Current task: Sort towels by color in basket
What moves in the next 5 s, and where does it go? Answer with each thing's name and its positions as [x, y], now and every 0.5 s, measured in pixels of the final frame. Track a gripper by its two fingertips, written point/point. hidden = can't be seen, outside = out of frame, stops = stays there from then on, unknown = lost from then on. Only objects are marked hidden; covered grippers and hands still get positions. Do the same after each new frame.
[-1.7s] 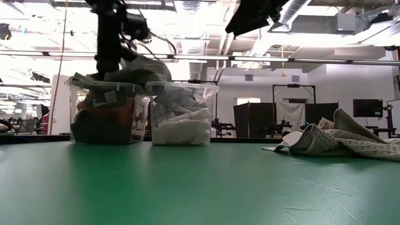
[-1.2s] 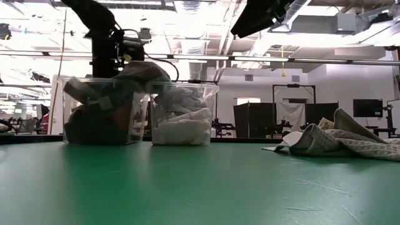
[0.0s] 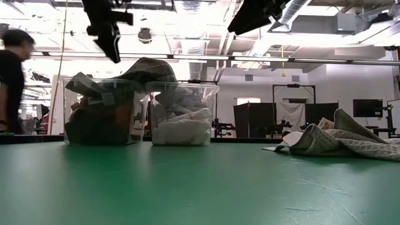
dark gray striped towel: [136, 77] [136, 77] [136, 77] [131, 69] [122, 67] [123, 72] [127, 77] [130, 82] [129, 77] [127, 73] [127, 71]
robot's left gripper: [118, 63]/[116, 65] [144, 54]/[140, 49] [152, 72]/[147, 72] [128, 48]/[128, 48] [77, 54]/[77, 54] [104, 73]/[103, 73] [103, 119]/[103, 119] [111, 96]/[109, 96] [114, 67]/[113, 67] [114, 63]/[113, 63] [115, 53]/[115, 53]

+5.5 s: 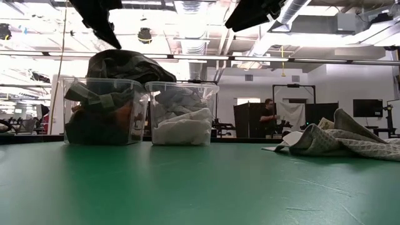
dark gray striped towel: [127, 70] [127, 70] [125, 73] [118, 68] [104, 64] [104, 77] [108, 86] [108, 87] [104, 81] stops
robot's left gripper: [119, 49]/[117, 45] [151, 51]/[152, 47] [149, 84]/[148, 84] [141, 49]/[141, 49] [110, 48]/[110, 48] [124, 87]/[124, 87] [121, 116]/[121, 116] [117, 127]/[117, 127] [120, 111]/[121, 112] [125, 71]/[126, 72] [97, 79]/[94, 78]
robot's right gripper: [226, 26]/[233, 30] [226, 26]/[233, 29] [228, 28]/[234, 32] [228, 29]/[235, 32] [225, 24]/[232, 28] [228, 28]/[234, 31] [233, 36]/[239, 38] [235, 33]/[241, 36] [234, 33]/[239, 36] [232, 33]/[238, 35] [228, 28]/[234, 31]

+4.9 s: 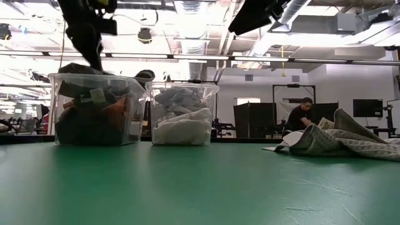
dark gray striped towel: [104, 79] [108, 84] [113, 86] [123, 83] [124, 89] [124, 85] [125, 87] [126, 86] [125, 88] stops
clear bin of dark towels: [97, 109] [103, 110] [107, 110] [113, 111] [114, 111] [113, 110] stops
clear bin of light towels: [181, 114] [183, 114] [186, 114] [191, 114] stops
robot's left gripper: [103, 72]/[100, 71] [99, 107]/[97, 106] [111, 111]/[109, 111] [126, 85]/[125, 84] [131, 120]/[129, 122] [137, 102]/[134, 103] [136, 120]/[133, 121] [140, 100]/[139, 101] [142, 112]/[139, 115] [140, 117]/[137, 119] [135, 92]/[133, 93]

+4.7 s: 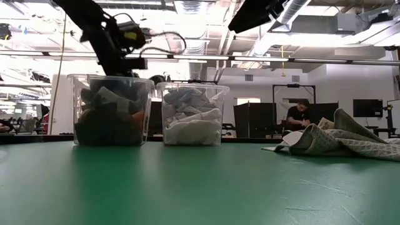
dark gray striped towel: [122, 88] [123, 88] [123, 88] [124, 88] [124, 86] [123, 85] [122, 84] [118, 85] [114, 85] stops
clear bin of dark towels: [111, 110] [110, 110] [110, 110] [110, 110] [110, 110] [110, 109] [109, 109] [106, 108] [102, 107] stops
robot's left gripper: [137, 108]/[133, 111] [134, 83]/[134, 83] [118, 65]/[118, 65] [119, 111]/[119, 111] [118, 116]/[118, 116] [127, 70]/[127, 70] [134, 97]/[134, 97] [129, 121]/[129, 121] [127, 114]/[127, 114] [124, 115]/[124, 115] [123, 104]/[123, 104]

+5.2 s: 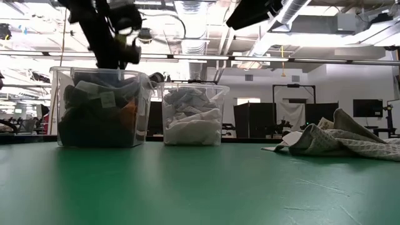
dark gray striped towel: [114, 85] [110, 85] [106, 85] [101, 84] [98, 84] [94, 84] [90, 82] stops
clear bin of dark towels: [102, 107] [98, 107] [95, 106] [91, 106] [88, 106] [86, 105] [79, 104] stops
robot's left gripper: [124, 91]/[124, 91] [137, 68]/[137, 68] [128, 118]/[128, 118] [126, 105]/[126, 105] [133, 77]/[133, 77] [118, 115]/[118, 115] [121, 82]/[121, 82] [106, 107]/[106, 107] [116, 90]/[116, 90] [102, 94]/[102, 94] [98, 120]/[98, 120]
robot's right gripper: [227, 25]/[233, 28] [227, 25]/[233, 28] [229, 27]/[234, 30] [229, 27]/[234, 30] [227, 24]/[233, 28] [229, 28]/[235, 31] [235, 30]/[239, 32] stops

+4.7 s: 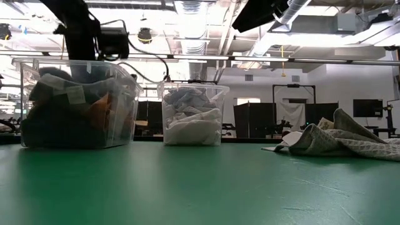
beige waffle towel: [338, 139] [338, 139] [338, 139] [338, 139] [338, 140] [315, 133] [258, 114] [185, 51] [198, 58] [193, 80] [188, 102]
robot's left gripper: [93, 115]/[93, 115] [100, 111]/[100, 111] [102, 90]/[102, 90] [124, 39]/[124, 39] [136, 17]/[136, 17] outside outside outside outside outside outside
robot's right gripper: [233, 27]/[239, 30] [233, 27]/[238, 31] [233, 27]/[238, 31] [243, 34]/[245, 38] [323, 109]/[318, 105] [327, 146]/[324, 144] [247, 77]/[247, 78] outside [198, 31]/[198, 31] [183, 89]/[183, 89] [180, 95]/[180, 95]

